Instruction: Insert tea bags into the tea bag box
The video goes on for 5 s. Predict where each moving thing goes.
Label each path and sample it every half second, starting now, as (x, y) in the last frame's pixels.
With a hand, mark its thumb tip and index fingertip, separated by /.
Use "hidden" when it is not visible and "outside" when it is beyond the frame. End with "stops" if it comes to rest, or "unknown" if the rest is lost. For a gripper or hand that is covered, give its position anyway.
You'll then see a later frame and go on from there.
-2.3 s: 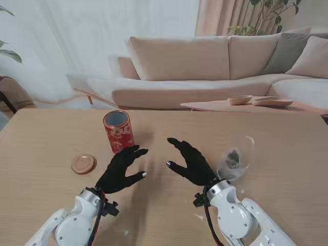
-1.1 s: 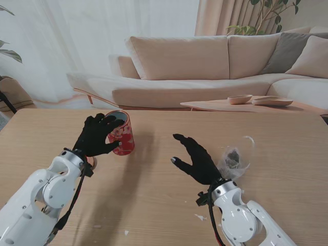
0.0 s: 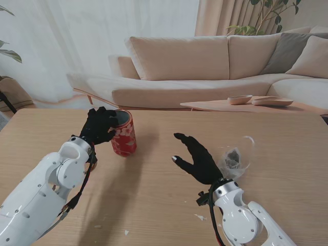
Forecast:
red floral tea tin: (121, 132) (131, 149) (131, 152) stops
clear plastic bag of tea bags: (234, 162) (234, 162) (234, 162) (234, 162) (234, 162) (234, 162) (234, 162) (233, 162) (230, 162) (216, 151) (194, 154)
pyramid tea bag: (233, 155) (233, 155) (233, 155) (233, 155) (233, 155) (233, 155) (233, 155) (233, 155) (229, 154) (214, 145) (191, 148)
pyramid tea bag: (232, 163) (232, 163) (232, 163) (232, 163) (232, 163) (232, 163) (232, 163) (232, 163) (229, 163) (214, 152) (192, 155)
pyramid tea bag: (229, 167) (229, 167) (229, 167) (229, 167) (229, 167) (229, 167) (229, 167) (228, 167) (226, 167) (212, 157) (189, 160)
pyramid tea bag: (234, 167) (234, 167) (234, 167) (234, 167) (234, 167) (234, 167) (234, 167) (234, 167) (231, 167) (218, 157) (196, 160)
left black-gloved robot hand: (114, 132)/(117, 122) (120, 150)/(125, 139) (121, 158)/(130, 139) (123, 161)/(132, 137) (122, 166)/(129, 142) (121, 170)/(126, 147) (121, 172)/(125, 149) (121, 173)/(126, 149) (121, 174)/(126, 151) (123, 175)/(129, 152) (131, 176)/(139, 153)
right black-gloved robot hand: (174, 158)/(175, 135) (174, 158)/(175, 135) (174, 158)/(175, 135) (183, 157)/(184, 135) (209, 156)/(210, 135) (235, 155)/(236, 134) (247, 152)/(254, 132) (245, 146)/(252, 135) (237, 137)/(240, 140) (220, 126)/(223, 137) (196, 123)/(201, 135)

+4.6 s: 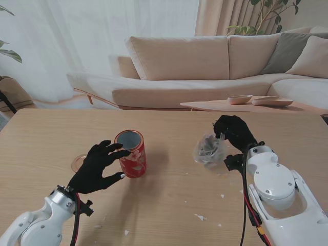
clear plastic bag of tea bags: (211, 147) (188, 156) (183, 159) (182, 159) (182, 160) (181, 160) (181, 160) (181, 160) (183, 160) (186, 158) (190, 156)
pyramid tea bag: (209, 141) (185, 150) (180, 153) (181, 152) (180, 155) (179, 154) (178, 154) (178, 155) (179, 154) (166, 144) (151, 132)
pyramid tea bag: (209, 148) (187, 157) (181, 160) (181, 159) (181, 161) (180, 161) (180, 161) (180, 161) (182, 161) (186, 157) (189, 153)
pyramid tea bag: (206, 152) (183, 162) (179, 166) (179, 164) (179, 166) (178, 167) (178, 166) (178, 166) (180, 166) (183, 164) (186, 161)
pyramid tea bag: (213, 152) (190, 162) (185, 165) (185, 163) (185, 166) (184, 166) (184, 165) (184, 165) (187, 165) (189, 163) (192, 161)
left black-gloved robot hand: (124, 175)/(130, 152) (133, 176)/(142, 153) (154, 173)/(166, 155) (165, 168)/(179, 153) (170, 161)/(182, 149) (173, 158)/(183, 147) (173, 157)/(181, 147) (173, 155)/(177, 149) (174, 153)/(177, 149) (161, 141)/(165, 138) (147, 129)/(150, 125)
right black-gloved robot hand: (214, 124)/(217, 135) (190, 122)/(195, 135) (183, 126)/(189, 137) (181, 128)/(187, 140) (180, 129)/(187, 140) (181, 130)/(186, 141) (181, 130)/(186, 141) (182, 130)/(187, 141) (185, 129)/(190, 141) (188, 129)/(193, 141) (191, 129)/(196, 140)

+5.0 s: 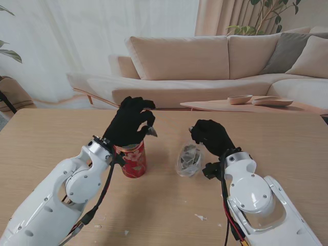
clear plastic bag of tea bags: (190, 156) (189, 160) (189, 160) (189, 158) (187, 160) (187, 158) (186, 160) (184, 160) (180, 159) (180, 161) (188, 161)
pyramid tea bag: (151, 132) (134, 132) (129, 136) hidden hidden hidden hidden hidden hidden hidden hidden
pyramid tea bag: (189, 153) (187, 156) (187, 156) (187, 155) (185, 155) (186, 156) (184, 157) (181, 157) (177, 157) (176, 158) (180, 159)
pyramid tea bag: (186, 161) (185, 165) (185, 164) (185, 163) (183, 164) (184, 163) (183, 165) (181, 164) (177, 164) (177, 165) (184, 166)
pyramid tea bag: (192, 161) (191, 164) (191, 164) (191, 163) (189, 164) (190, 162) (188, 164) (186, 164) (183, 162) (183, 164) (191, 163)
left black-gloved robot hand: (147, 129)/(150, 125) (131, 130)/(134, 125) (126, 134)/(130, 129) (134, 142)/(142, 127) (154, 160)/(166, 146) (172, 169)/(185, 152) (177, 165)/(188, 148) (176, 161)/(185, 149) (173, 159)/(178, 151) (172, 157)/(176, 151) (175, 157)/(178, 153)
right black-gloved robot hand: (191, 129)/(196, 140) (190, 129)/(195, 140) (189, 129)/(195, 140) (188, 128)/(194, 140) (188, 128)/(194, 140) (187, 129)/(193, 141) (185, 131)/(191, 142) (181, 133)/(187, 144) (180, 135)/(187, 146) (184, 133)/(191, 145) (188, 133)/(194, 144)

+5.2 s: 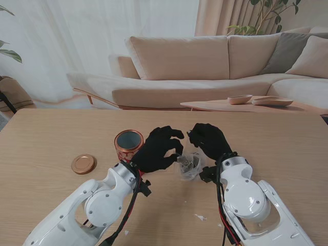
clear plastic bag of tea bags: (191, 161) (186, 162) (186, 163) (188, 161) (185, 163) (186, 161) (185, 161) (183, 160) (181, 159) (183, 162) (190, 162)
pyramid tea bag: (183, 160) (155, 136) (130, 136) hidden hidden hidden hidden hidden hidden hidden hidden
pyramid tea bag: (187, 167) (182, 165) (181, 165) (184, 163) (181, 166) (181, 164) (181, 162) (179, 160) (175, 157) (175, 157) (169, 151)
pyramid tea bag: (195, 163) (191, 163) (190, 163) (192, 162) (190, 165) (189, 162) (188, 162) (186, 161) (184, 160) (185, 162) (190, 165)
left black-gloved robot hand: (176, 157)/(179, 153) (149, 135)/(151, 130) (125, 135)/(128, 130) (125, 139)/(133, 125) (154, 158)/(166, 144) (172, 165)/(184, 151) (176, 162)/(188, 149) (178, 160)/(183, 151) (174, 158)/(177, 152) (173, 155)/(175, 151) (166, 150)/(169, 145)

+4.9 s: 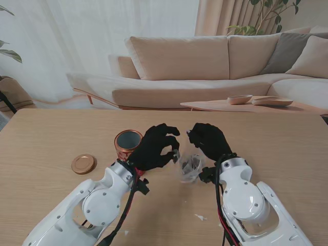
clear plastic bag of tea bags: (191, 162) (186, 162) (184, 162) (188, 163) (183, 163) (186, 162) (184, 162) (182, 162) stops
pyramid tea bag: (176, 156) (137, 131) (128, 134) hidden hidden hidden hidden hidden hidden hidden hidden
pyramid tea bag: (191, 165) (183, 166) (181, 166) (184, 166) (180, 167) (181, 164) (181, 163) (181, 162) (179, 161) (179, 159) (180, 158)
left black-gloved robot hand: (173, 154)/(176, 149) (135, 130)/(138, 125) (126, 132)/(128, 127) (128, 137)/(134, 122) (152, 154)/(160, 143) (173, 165)/(184, 152) (178, 161)/(188, 148) (180, 161)/(186, 151) (179, 161)/(181, 153) (176, 160)/(177, 154) (174, 156)/(175, 151)
right black-gloved robot hand: (188, 132)/(195, 144) (188, 133)/(195, 145) (187, 133)/(194, 145) (187, 133)/(194, 145) (186, 132)/(192, 144) (184, 132)/(191, 144) (182, 133)/(189, 145) (181, 134)/(188, 146) (181, 134)/(188, 146) (182, 134)/(188, 145) (185, 132)/(191, 144)

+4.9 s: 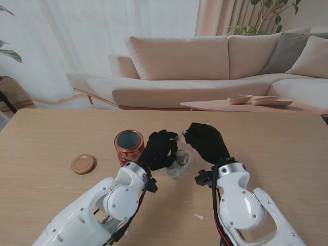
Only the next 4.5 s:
clear plastic bag of tea bags: (179, 160) (194, 163) (187, 161) (187, 160) (190, 160) (195, 161) (209, 161) (216, 162) stops
pyramid tea bag: (179, 158) (182, 157) (167, 150) (133, 136) hidden hidden hidden hidden hidden hidden
left black-gloved robot hand: (174, 156)/(175, 151) (175, 157)/(176, 153) (160, 149)/(161, 144) (125, 137)/(126, 131) (123, 137)/(124, 128) (123, 139)/(127, 122) (126, 146)/(131, 127) (128, 150)/(133, 130) (128, 151)/(133, 132) (125, 152)/(130, 132)
right black-gloved robot hand: (184, 133)/(190, 144) (189, 131)/(195, 142) (190, 131)/(196, 142) (191, 131)/(197, 142) (191, 131)/(197, 142) (198, 129)/(204, 140) (211, 130)/(216, 139) (219, 134)/(228, 132) (229, 136)/(245, 127) (227, 130)/(242, 115)

